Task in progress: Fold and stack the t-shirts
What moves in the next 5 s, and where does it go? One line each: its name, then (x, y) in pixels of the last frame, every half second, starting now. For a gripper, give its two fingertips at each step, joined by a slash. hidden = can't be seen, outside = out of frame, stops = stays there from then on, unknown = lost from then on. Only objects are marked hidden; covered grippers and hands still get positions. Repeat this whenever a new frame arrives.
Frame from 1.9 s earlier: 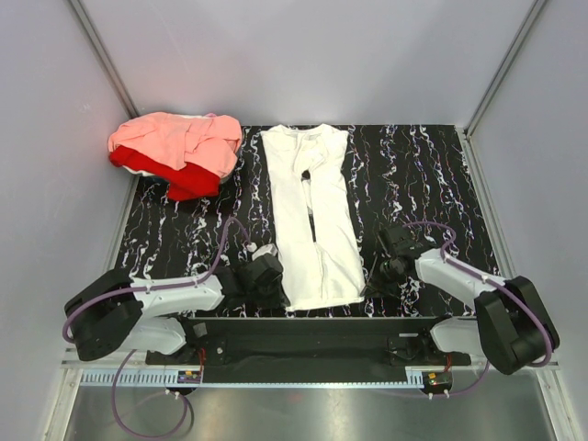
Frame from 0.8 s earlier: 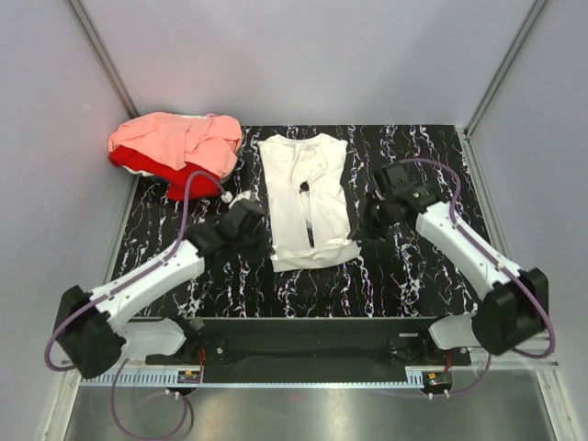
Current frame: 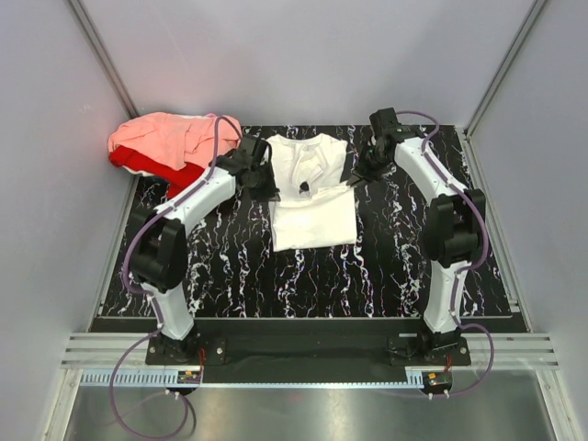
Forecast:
white t-shirt: (309, 192) (309, 192) (309, 192) (309, 192) (309, 192) (309, 192) (309, 192) (309, 192) (309, 193) (309, 196) (315, 241)
robot's left gripper: (278, 199)/(278, 199) (270, 196)/(273, 195) (250, 175)/(266, 169) (282, 205)/(290, 204) (278, 203)/(286, 203) (248, 194)/(267, 190) (263, 244)/(280, 239) (270, 251)/(287, 245) (278, 249)/(284, 246) (285, 254)/(285, 254) (286, 299)/(286, 299)
robot's right gripper: (350, 185)/(350, 185) (344, 181)/(345, 182) (351, 167)/(366, 177) (337, 193)/(338, 193) (334, 188)/(334, 188) (335, 174)/(348, 182) (349, 217)/(361, 225) (349, 234)/(359, 241) (351, 236)/(354, 238) (355, 241)/(355, 241) (362, 283)/(362, 283)

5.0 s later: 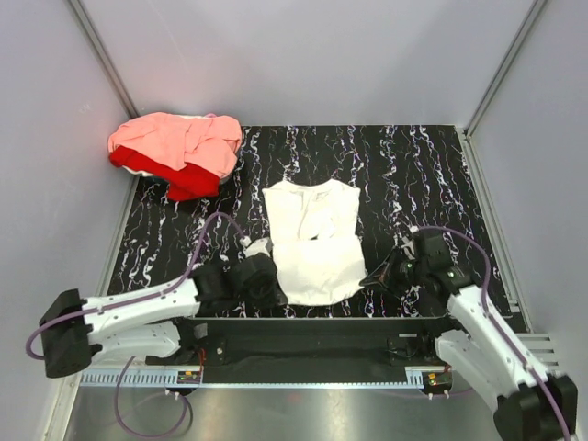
white t-shirt: (315, 242) (316, 234) (314, 230) (316, 217) (316, 215) (332, 205) (351, 193) (377, 178) (404, 167) (432, 156) (439, 153)
robot's left gripper: (286, 299)/(286, 299) (270, 254)/(270, 254) (268, 223)/(268, 223) (260, 180)/(281, 172) (254, 179)/(278, 171) (207, 221)/(236, 215) (187, 258)/(220, 253) (205, 255)/(234, 255) (200, 252)/(229, 251) stops
robot's right gripper: (362, 283)/(362, 283) (366, 249)/(366, 249) (360, 220)/(360, 220) (346, 162)/(364, 178) (355, 206)/(371, 220) (346, 218)/(357, 229) (351, 209)/(351, 209) (420, 174)/(420, 174) (457, 161)/(458, 162) (474, 146)/(480, 150) (470, 138)/(492, 154)

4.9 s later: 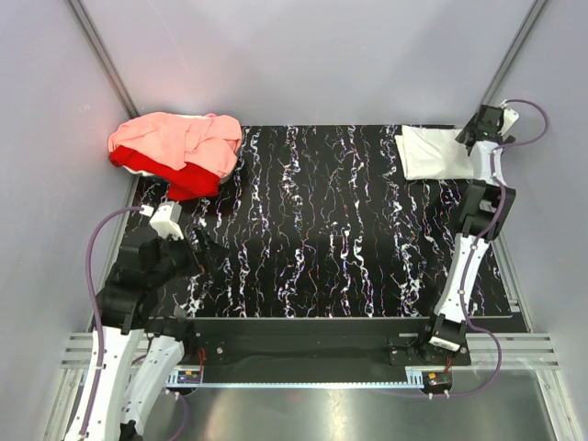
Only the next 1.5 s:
robot's right gripper: (468, 141)/(490, 156) (426, 88)/(454, 108) (333, 245)/(358, 251) (324, 235)/(347, 240)

